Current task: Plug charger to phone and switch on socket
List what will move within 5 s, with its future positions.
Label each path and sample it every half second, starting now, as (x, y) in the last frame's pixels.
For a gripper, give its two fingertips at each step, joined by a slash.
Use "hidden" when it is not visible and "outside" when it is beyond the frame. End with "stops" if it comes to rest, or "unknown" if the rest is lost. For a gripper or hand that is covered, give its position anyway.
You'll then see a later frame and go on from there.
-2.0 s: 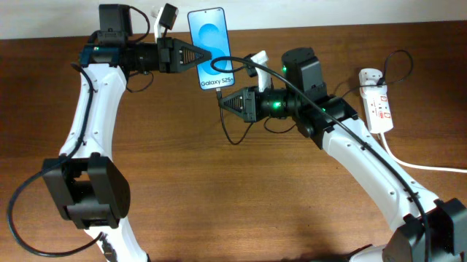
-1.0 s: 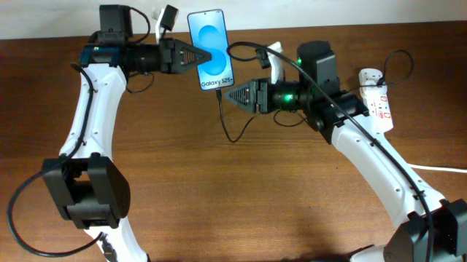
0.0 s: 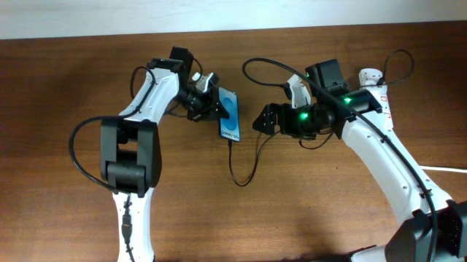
blue-screen Galaxy smartphone: (229, 114) (230, 118) (228, 123) stops
robot's left gripper: (229, 116)/(229, 116) (228, 121)/(232, 119) (222, 126)/(232, 123) (192, 111)/(216, 106) (162, 67)/(198, 64) stops
robot's right gripper: (255, 126)/(283, 131) (255, 127)/(283, 131) (256, 128)/(283, 132) (282, 130)/(312, 140) (408, 83)/(441, 104) (397, 91)/(425, 111) (385, 96)/(410, 116) (384, 97)/(407, 118) (383, 97)/(407, 118) (381, 100)/(405, 120) (404, 104)/(433, 130)

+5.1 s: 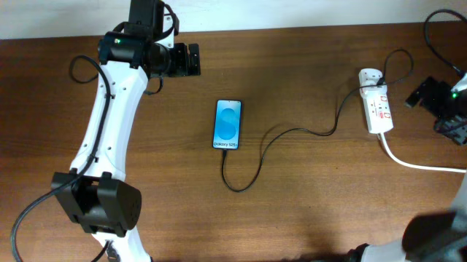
robot's left gripper: (163, 67)/(198, 64) (163, 68)/(198, 64) (163, 68)/(198, 64) (163, 68)/(198, 64) (163, 68)/(198, 64) (163, 68)/(198, 64) (163, 68)/(198, 64) (163, 68)/(198, 64) (163, 68)/(198, 64) (162, 77)/(199, 74) (138, 132)/(179, 133)
robot's right gripper: (406, 104)/(439, 130) (367, 183)/(408, 202) (359, 212)/(400, 233) (360, 211)/(401, 231) (339, 190)/(378, 191) (333, 157)/(373, 154) (328, 157)/(365, 155) stops

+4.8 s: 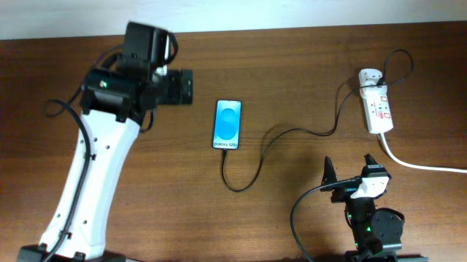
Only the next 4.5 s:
robot's left gripper: (143, 87)/(185, 87) (132, 160)/(173, 160) (156, 138)/(194, 152) (152, 153)/(190, 166) (136, 157)/(176, 164) (121, 167)/(159, 165) stops

